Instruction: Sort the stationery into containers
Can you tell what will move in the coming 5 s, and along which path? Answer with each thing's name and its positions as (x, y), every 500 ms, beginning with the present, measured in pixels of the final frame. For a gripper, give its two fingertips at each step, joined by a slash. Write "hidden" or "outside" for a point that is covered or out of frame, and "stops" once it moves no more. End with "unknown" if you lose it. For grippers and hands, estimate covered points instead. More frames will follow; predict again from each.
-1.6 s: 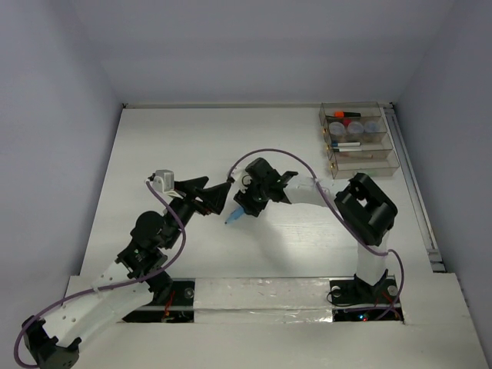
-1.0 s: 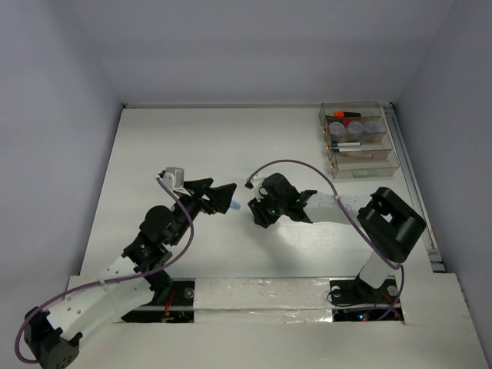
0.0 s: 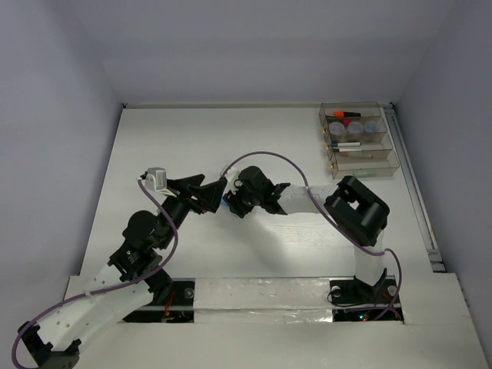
blue highlighter: (225, 201) (227, 198) (233, 189) (250, 166) (253, 159) (249, 166) (247, 169) (246, 169) (247, 170) (250, 173) (252, 176)
translucent blue highlighter cap: hidden hidden (241, 192) (258, 170) (261, 164) (259, 172) (257, 175) (256, 175) (256, 172) (256, 167) (256, 164)
robot's left gripper: (204, 174)/(226, 179) (204, 174)/(226, 179) (207, 176)/(229, 180) (212, 188)/(235, 191) (226, 183)/(242, 188) (237, 174)/(250, 179) (243, 173)/(252, 176) (248, 175)/(250, 176) (248, 177)/(251, 178) (254, 182)/(257, 183) (252, 182)/(254, 184)
robot's right gripper: (230, 211)/(237, 201) (234, 208)/(237, 204) (239, 194)/(242, 190) (262, 180)/(266, 177) (266, 175)/(270, 173) (263, 182)/(267, 180) (261, 184)/(265, 181) (261, 184)/(265, 181) (265, 177)/(269, 175) (262, 152)/(267, 150) (255, 149)/(259, 147)

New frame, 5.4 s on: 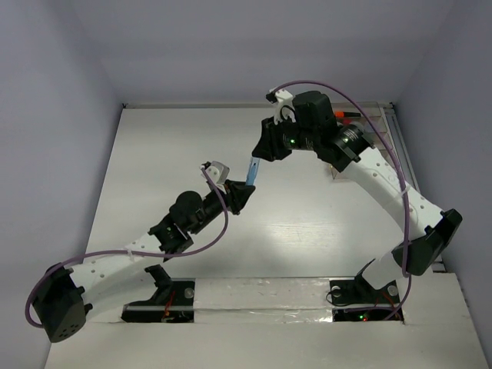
blue highlighter: (251, 177) (251, 179) (251, 181) (251, 183) (251, 183) (249, 184) (248, 144) (250, 156) (255, 176) (260, 182) (265, 181)
translucent blue highlighter cap: (254, 165) (254, 168) (254, 171) (253, 175) (252, 177) (251, 178) (248, 137) (249, 150) (255, 171) (261, 177) (266, 176)
robot's left gripper: (251, 184)/(254, 185) (252, 185)/(254, 187) (251, 188)/(254, 190) (252, 188)/(254, 190) (251, 185)/(254, 186) (250, 188)/(253, 189) (252, 164)/(254, 165) (252, 158)/(255, 159) (258, 187)/(260, 189) (265, 191)/(267, 193) (267, 192)/(268, 194)
robot's right gripper: (254, 151)/(258, 148) (254, 156)/(258, 154) (251, 161)/(254, 159) (251, 165)/(255, 163) (250, 171)/(254, 168) (247, 178)/(251, 176) (254, 211)/(254, 211) (266, 220)/(277, 215) (266, 187)/(284, 173) (256, 181)/(268, 170) (255, 184)/(259, 179)

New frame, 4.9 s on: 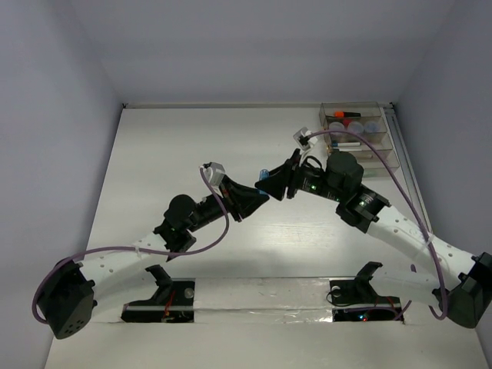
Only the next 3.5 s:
blue highlighter: (263, 183) (280, 169) (333, 155) (357, 155) (356, 158) (349, 164) (345, 167) (344, 168)
translucent blue highlighter cap: (264, 178) (282, 162) (336, 150) (361, 152) (360, 155) (352, 161) (349, 165) (348, 165)
robot's left gripper: (267, 192)/(268, 194) (260, 184)/(271, 199) (232, 187)/(251, 201) (224, 193)/(246, 206) (224, 193)/(246, 206) (223, 193)/(245, 205) (219, 190)/(240, 200) (200, 170)/(221, 179)
robot's right gripper: (255, 184)/(260, 177) (262, 176)/(264, 174) (332, 140)/(334, 141) (361, 152)/(363, 154) (359, 152)/(361, 154) (354, 147)/(363, 158) (363, 126)/(379, 140) (384, 160)/(409, 156)

